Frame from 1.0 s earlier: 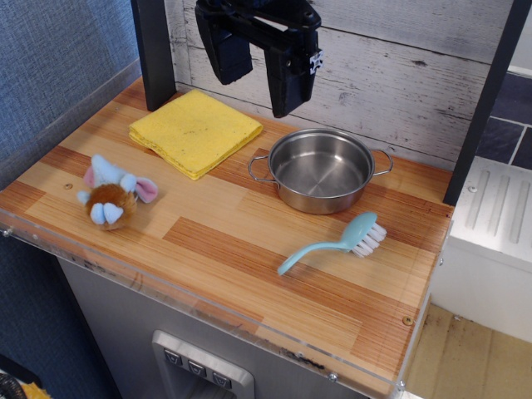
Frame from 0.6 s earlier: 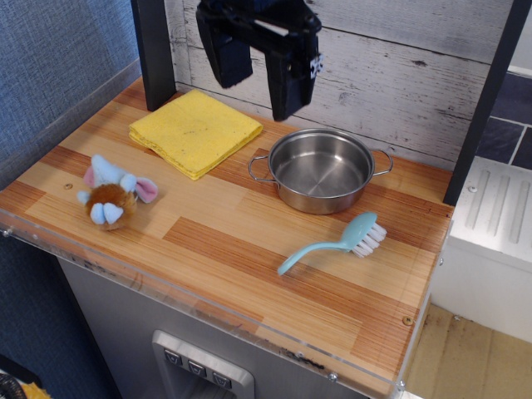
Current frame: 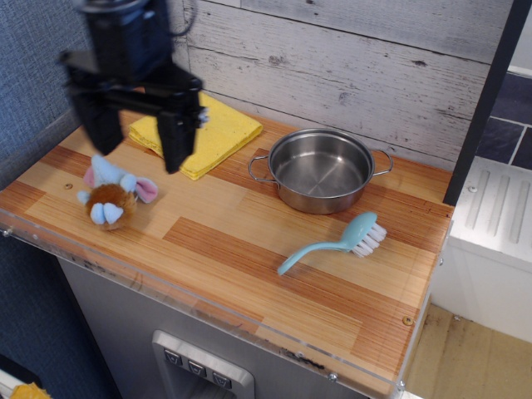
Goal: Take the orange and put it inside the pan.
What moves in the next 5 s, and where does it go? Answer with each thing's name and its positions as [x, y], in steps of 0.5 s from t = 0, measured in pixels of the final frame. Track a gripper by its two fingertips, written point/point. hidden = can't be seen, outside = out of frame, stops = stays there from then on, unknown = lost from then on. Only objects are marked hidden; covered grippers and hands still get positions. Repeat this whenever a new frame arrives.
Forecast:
blue and orange plush toy: [115, 192] [115, 192] [115, 192] [111, 195] [105, 200] [118, 164] [190, 96] [290, 97] [316, 126] [316, 150] [318, 170]
black robot gripper: [108, 152]/[175, 170] [78, 175]/[150, 180] [73, 195]/[139, 200] [75, 208]/[131, 213] [79, 218]/[122, 222] [92, 181]/[137, 187] [159, 108]/[208, 116] [263, 108]/[303, 120] [290, 134]/[327, 148] [293, 157]/[327, 171] [295, 175]/[329, 190]

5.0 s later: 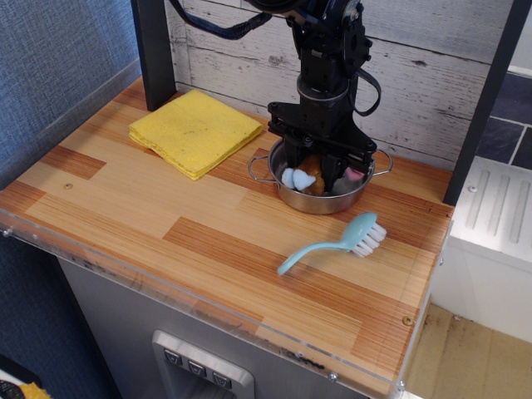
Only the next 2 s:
black robot gripper: [295, 175]/[329, 190] [285, 175]/[333, 194] [283, 177]/[333, 196] [278, 116]/[335, 137] [272, 55]/[336, 78]

